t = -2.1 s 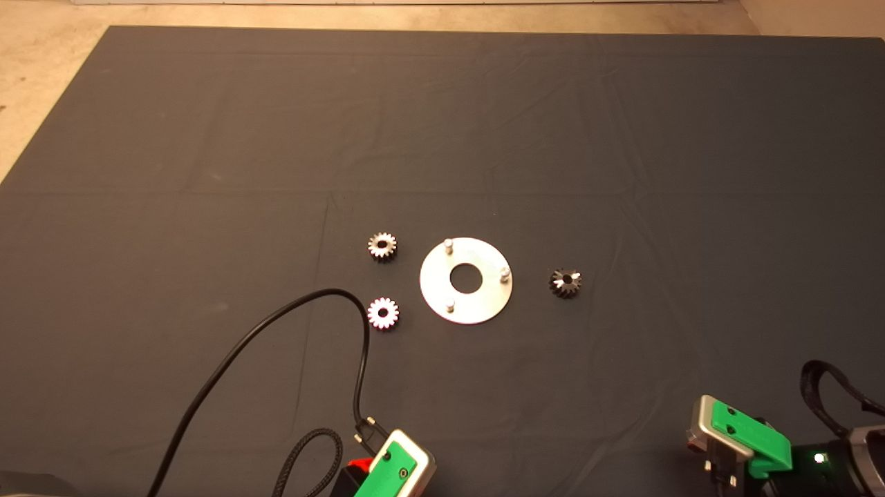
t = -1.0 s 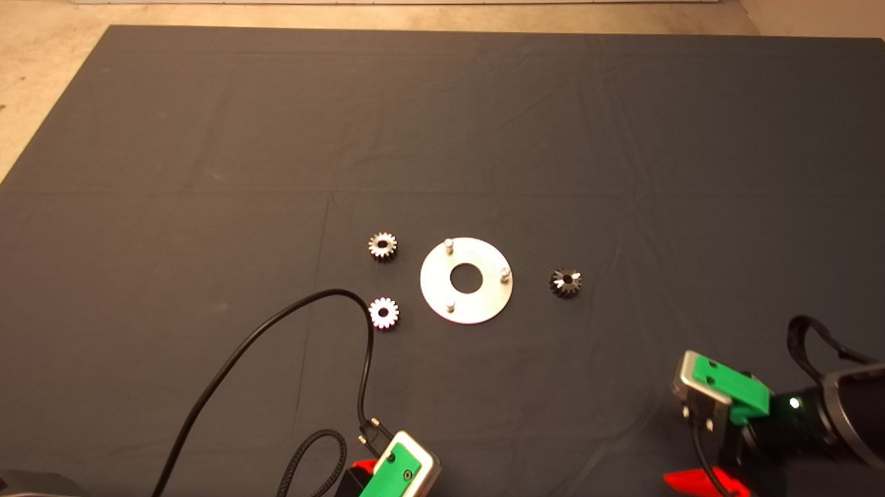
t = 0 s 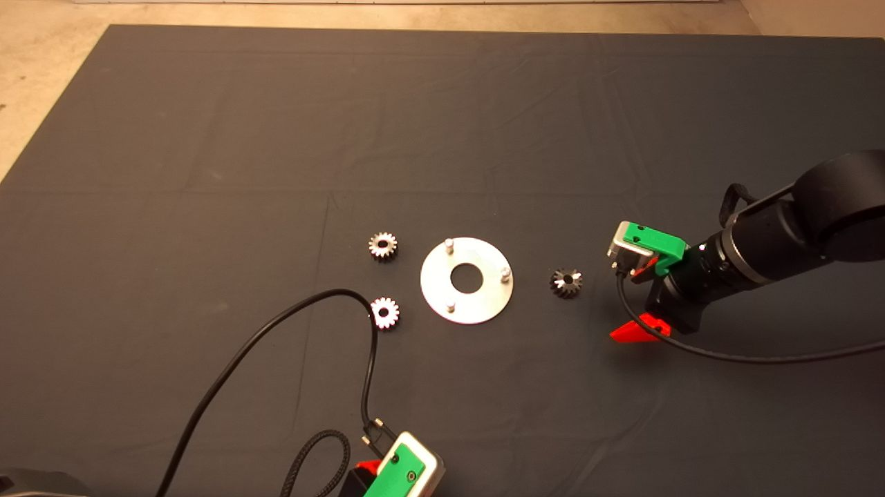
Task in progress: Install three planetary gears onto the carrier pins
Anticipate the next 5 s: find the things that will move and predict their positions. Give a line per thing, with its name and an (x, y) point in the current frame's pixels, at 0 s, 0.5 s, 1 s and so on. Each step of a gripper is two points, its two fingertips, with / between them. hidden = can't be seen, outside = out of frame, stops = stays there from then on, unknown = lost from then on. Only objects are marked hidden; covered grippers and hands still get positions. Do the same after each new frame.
robot's left gripper: (408, 475)/outside (412, 475)/outside (414, 476)/outside (415, 476)/outside (418, 476)/outside (420, 477)/outside (420, 477)/outside (421, 477)/outside stops
robot's right gripper: (617, 333)/(635, 284) (614, 323)/(631, 275) (587, 312)/(604, 267) (575, 310)/(592, 267) (574, 329)/(590, 286) (575, 325)/(587, 284) (573, 320)/(582, 280) (570, 314)/(578, 275) (571, 310)/(577, 271) (567, 308)/(572, 271) (568, 304)/(572, 272)

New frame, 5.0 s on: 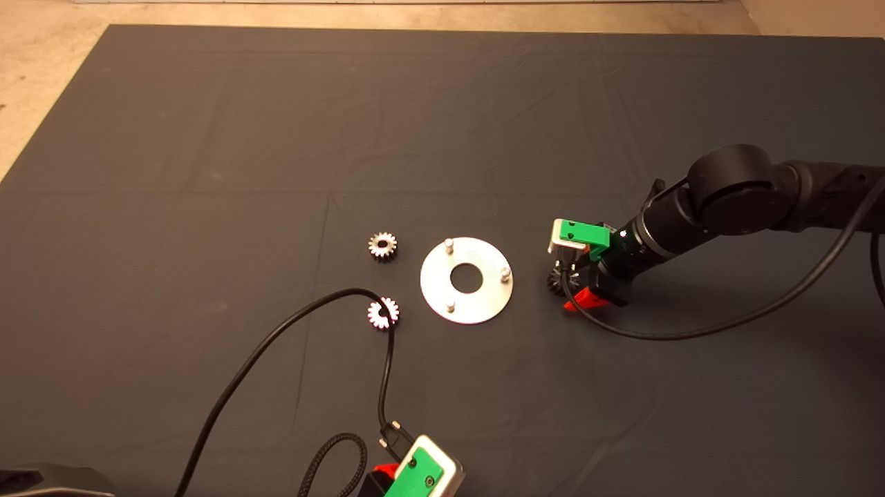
small metal gear: (561, 280) (561, 282) (561, 284) (560, 285) (555, 290) (551, 295) (550, 303) (549, 311) (550, 310) (553, 303) (550, 294)
robot's left gripper: (427, 479)/outside (433, 480)/outside (434, 480)/outside (436, 476)/outside (439, 472)/outside (440, 468)/outside stops
robot's right gripper: (568, 304)/(572, 272) (569, 301)/(572, 273) (569, 300)/(571, 275) (569, 300)/(570, 274) (557, 303)/(558, 276) (555, 315)/(555, 287) (554, 326)/(554, 302) (554, 325)/(553, 302) (554, 324)/(553, 303) (554, 322)/(553, 302) (557, 302)/(557, 282)

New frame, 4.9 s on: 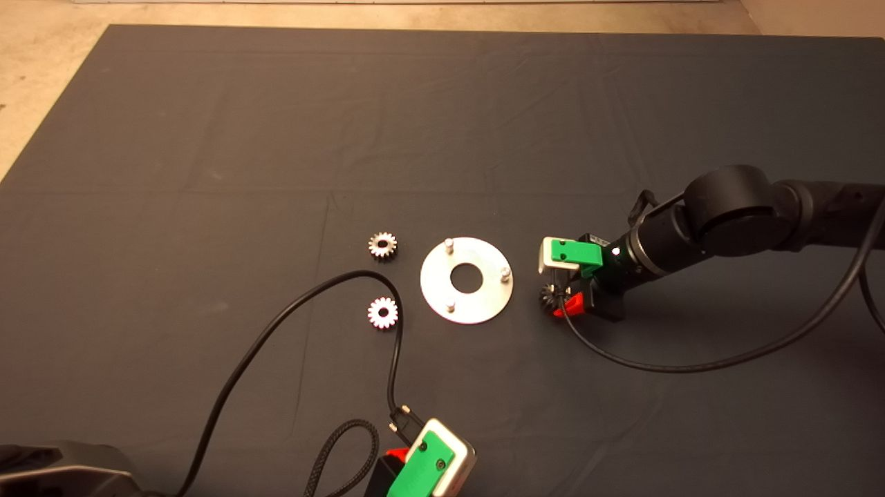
small metal gear: (555, 297) (539, 286) (523, 276) (519, 263) (519, 260) (507, 259) (505, 264) (506, 269) stops
robot's right gripper: (557, 307)/(557, 287) (551, 295)/(551, 275) (526, 285)/(526, 266) (521, 274)/(523, 256) (521, 271)/(523, 252) (509, 269)/(511, 251) (509, 273)/(511, 255) (508, 280)/(510, 262) (513, 281)/(514, 263) stops

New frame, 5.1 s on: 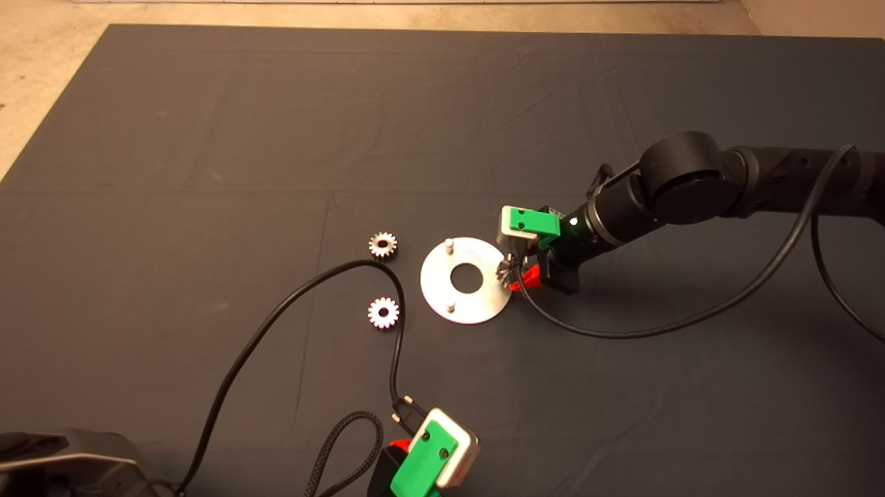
small metal gear: (512, 273) (511, 273) (510, 272) (510, 271) (513, 269) (513, 266) (507, 263) (501, 258) (501, 262) (506, 265) (507, 267)
robot's right gripper: (516, 283)/(517, 265) (516, 283)/(517, 265) (516, 280)/(516, 262) (514, 279)/(514, 261) (516, 275)/(517, 257) (515, 274)/(516, 256) (508, 270)/(509, 252) (503, 268)/(504, 250) (506, 273)/(506, 255) stops

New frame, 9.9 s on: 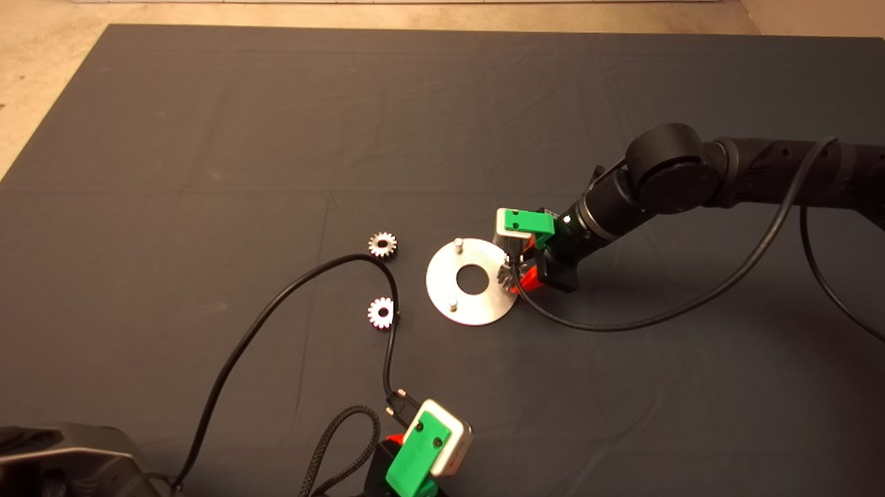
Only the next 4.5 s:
robot's left gripper: (441, 447)/outside (441, 448)/outside (441, 445)/outside (441, 443)/outside (440, 443)/outside (440, 443)/outside (439, 432)/(511, 490) (424, 402)/(493, 456) (387, 365)/(446, 425) (370, 316)/(414, 371)
robot's right gripper: (517, 286)/(517, 269) (517, 284)/(516, 267) (517, 284)/(517, 267) (517, 285)/(517, 265) (523, 297)/(522, 271) (524, 298)/(523, 272) (540, 286)/(539, 255) (640, 308)/(635, 267) (759, 414)/(745, 348) (831, 468)/(813, 390)

